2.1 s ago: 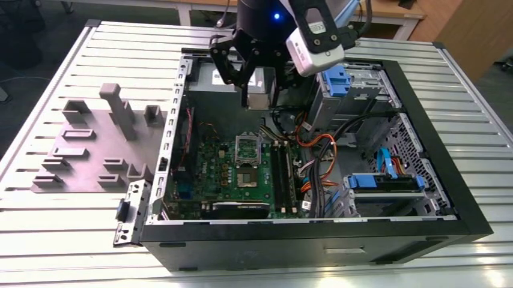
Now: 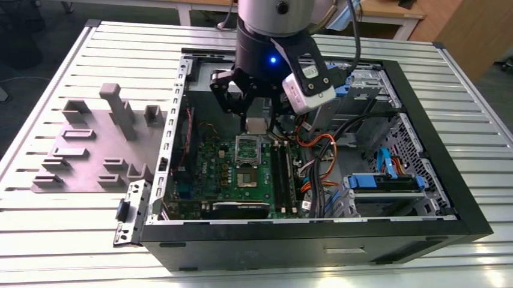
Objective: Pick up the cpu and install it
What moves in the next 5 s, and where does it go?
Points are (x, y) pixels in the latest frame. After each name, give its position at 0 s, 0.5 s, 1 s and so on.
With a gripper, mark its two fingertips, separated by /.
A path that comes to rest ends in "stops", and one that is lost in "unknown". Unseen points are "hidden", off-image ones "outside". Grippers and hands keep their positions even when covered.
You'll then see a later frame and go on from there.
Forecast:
silver square CPU: (256, 126) (255, 128) (255, 130) (255, 130) (255, 131) (255, 133) (254, 136) (254, 138) stops
gripper: (270, 128)/(247, 129) (270, 132)/(247, 132) (270, 134)/(247, 134) (270, 134)/(247, 134) (270, 134)/(247, 134) (270, 135)/(247, 135) (269, 138)/(247, 138) (269, 141)/(246, 141) stops

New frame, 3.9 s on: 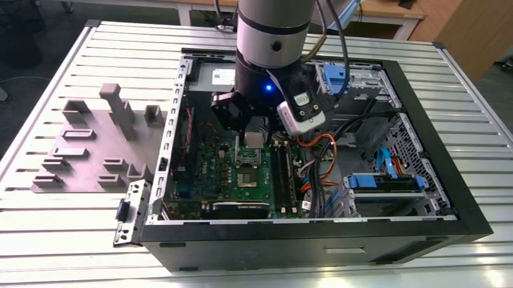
silver square CPU: (254, 140) (254, 140) (254, 140) (253, 140) (253, 145) (253, 153) (253, 155) (252, 158) (252, 162) (252, 166) (251, 169)
gripper: (268, 143)/(246, 144) (268, 143)/(246, 144) (268, 144)/(246, 144) (268, 144)/(246, 144) (267, 147)/(246, 147) (267, 155)/(246, 156) (267, 159)/(246, 159) (267, 161)/(246, 161) (266, 166)/(245, 166) (266, 170)/(245, 170) (265, 172)/(245, 172)

